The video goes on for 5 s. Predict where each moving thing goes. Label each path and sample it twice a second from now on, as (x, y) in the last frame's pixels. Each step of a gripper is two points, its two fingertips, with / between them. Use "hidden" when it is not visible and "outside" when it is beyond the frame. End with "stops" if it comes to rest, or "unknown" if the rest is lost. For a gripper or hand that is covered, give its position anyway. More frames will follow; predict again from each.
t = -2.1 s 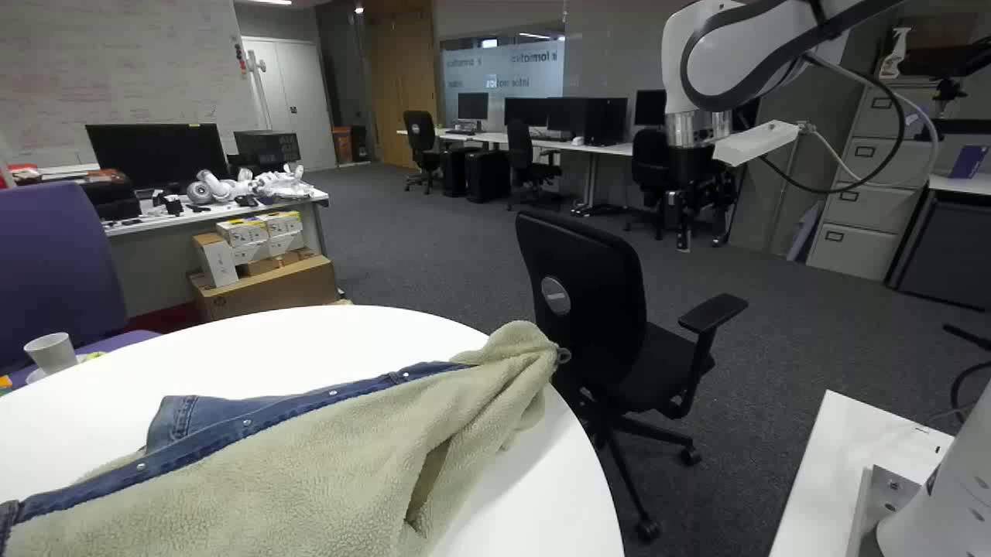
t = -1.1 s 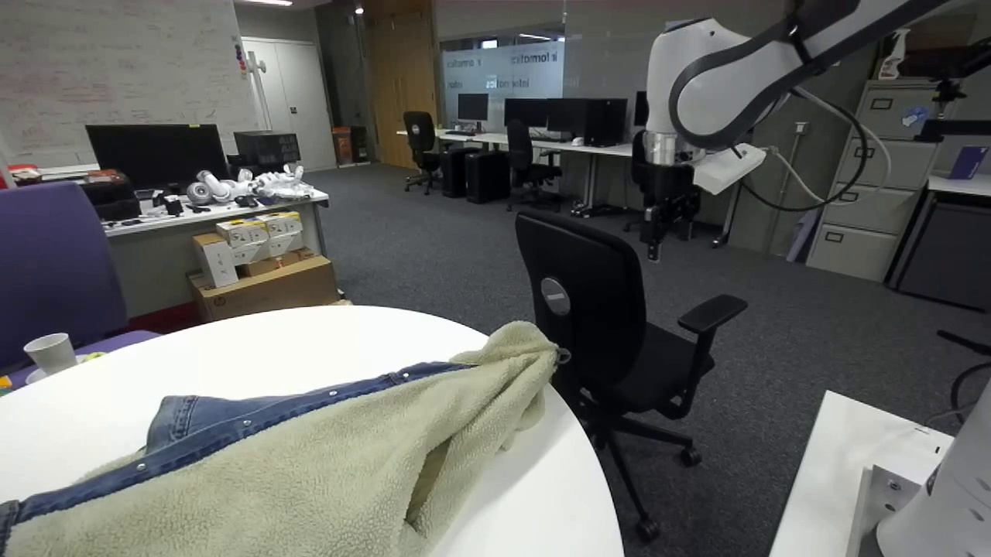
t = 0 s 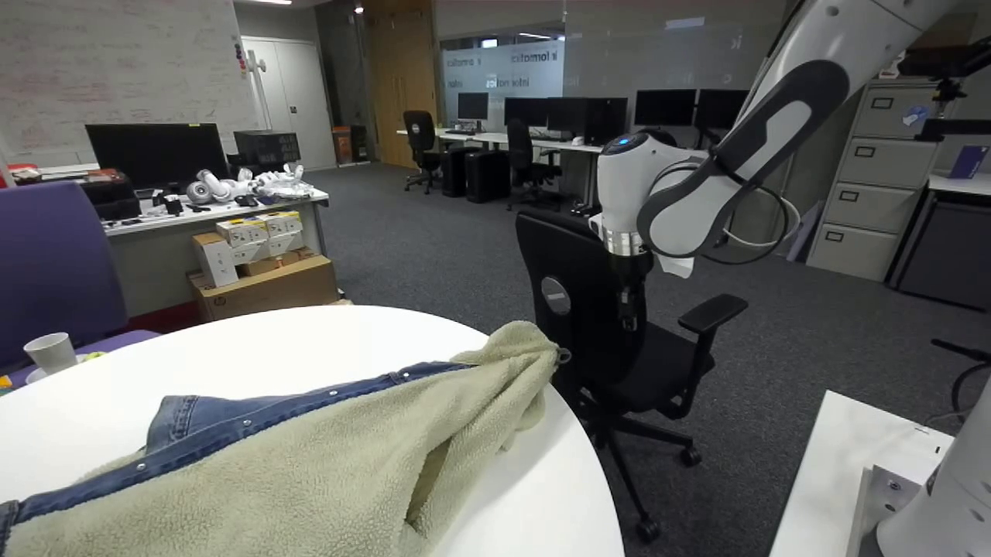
gripper: (636, 297)/(628, 327) (619, 265)/(602, 289) (616, 211)/(594, 232) (619, 216)/(595, 231) (625, 242)/(602, 256) (635, 246)/(615, 259) (628, 254)/(614, 263) (621, 259)/(610, 267) (626, 266)/(616, 275) (618, 278)/(609, 288) (653, 283)/(647, 294)

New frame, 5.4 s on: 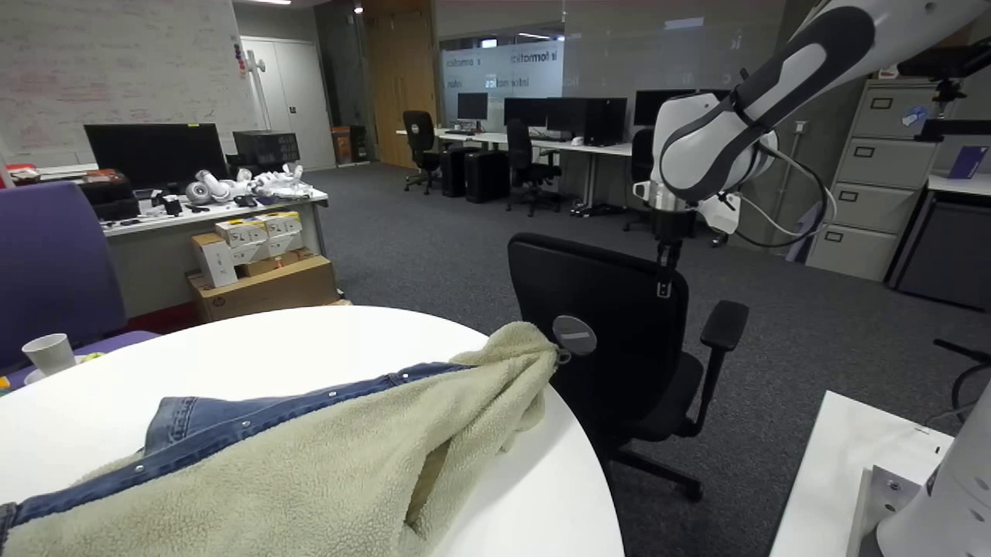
gripper: (666, 284)/(662, 295) (668, 285)/(664, 297) (666, 281)/(660, 302) (636, 255)/(635, 287) (621, 241)/(613, 277) (647, 234)/(628, 263) (615, 235)/(587, 255) (579, 236)/(546, 248) (577, 251)/(541, 256) (570, 261)/(546, 263) (568, 261)/(548, 265)

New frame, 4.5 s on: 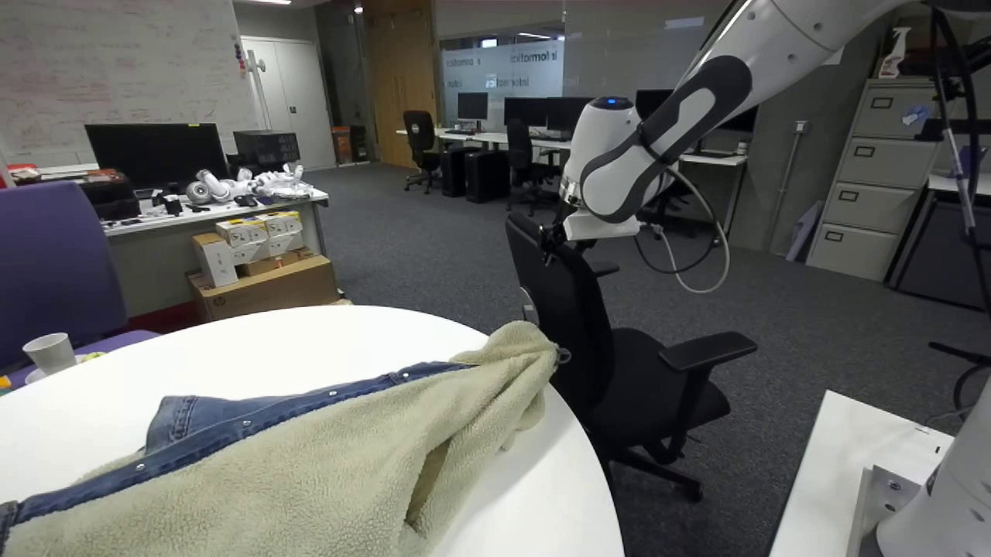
gripper: (571, 260)/(546, 263) (568, 261)/(547, 265) (581, 266)/(564, 273) (604, 270)/(590, 281) (610, 271)/(597, 283) (628, 273)/(605, 294) (623, 251)/(601, 273) (619, 248)/(600, 273) (624, 274)/(619, 311) (608, 289)/(612, 334) (589, 300)/(594, 347)

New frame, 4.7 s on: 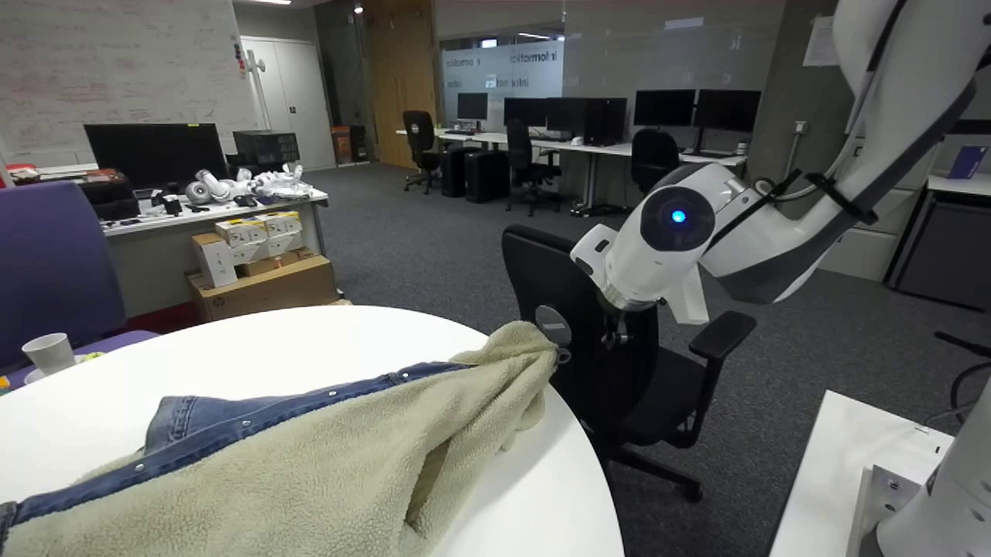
gripper: (598, 293)/(603, 340) (589, 299)/(594, 347) (586, 304)/(593, 351) (577, 307)/(578, 353) (568, 321)/(563, 364) (559, 320)/(553, 361) (560, 311)/(553, 351) (564, 302)/(556, 341) (561, 300)/(554, 333) (550, 305)/(547, 316) (544, 309)/(543, 311)

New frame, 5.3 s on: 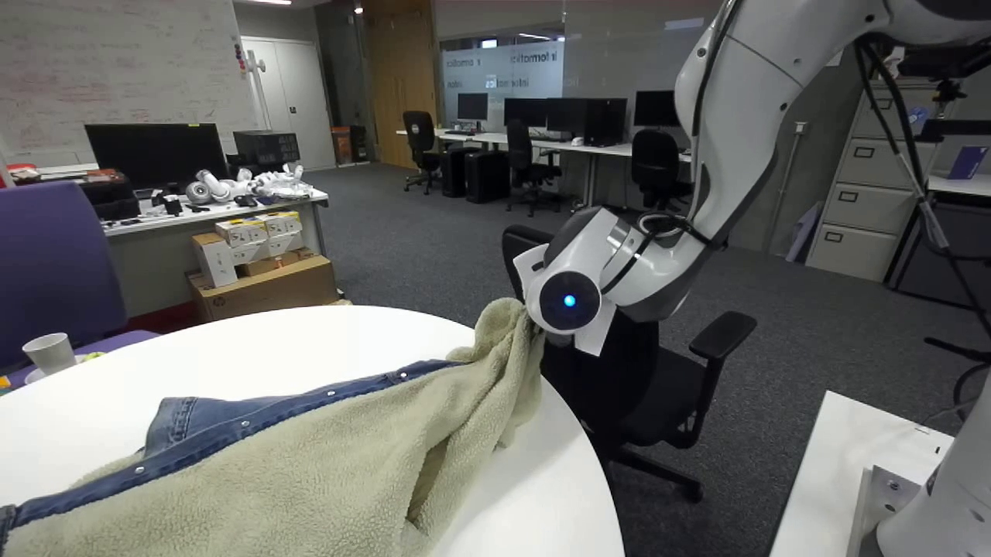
fleece-lined denim jacket: (304, 461) (305, 457) (307, 453) (309, 448) (338, 432) (371, 413) (424, 388) (471, 356) (472, 342) (491, 306) (536, 282)
gripper: (540, 301)/(539, 302) (534, 284)/(533, 285) (535, 285)/(533, 286) (525, 286)/(524, 286) (538, 248)/(536, 248) (543, 193)/(542, 193) (562, 153)/(560, 153) (582, 137)/(581, 138) (565, 105)/(563, 105) (578, 64)/(576, 65) (619, 59)/(618, 59)

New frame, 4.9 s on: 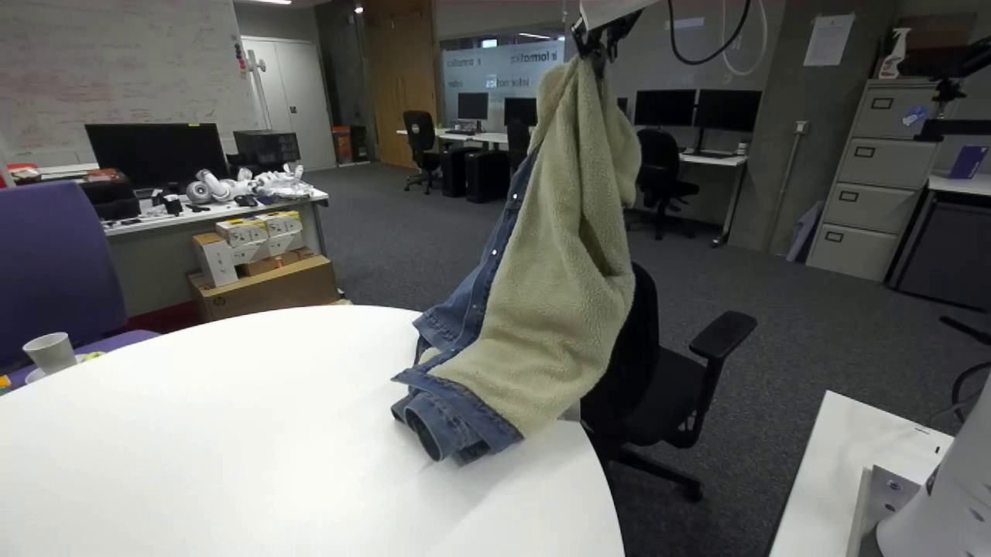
fleece-lined denim jacket: (533, 280) (546, 289) (547, 307) (544, 323) stops
gripper: (608, 58)/(606, 59) (646, 77)/(644, 78) (680, 131)/(679, 132) (674, 213)/(673, 213) (657, 254)/(651, 257) (656, 238)/(633, 248) (635, 232)/(604, 237) (597, 234)/(569, 230) (573, 200)/(548, 198) (561, 188)/(537, 187) (562, 223)/(541, 228)

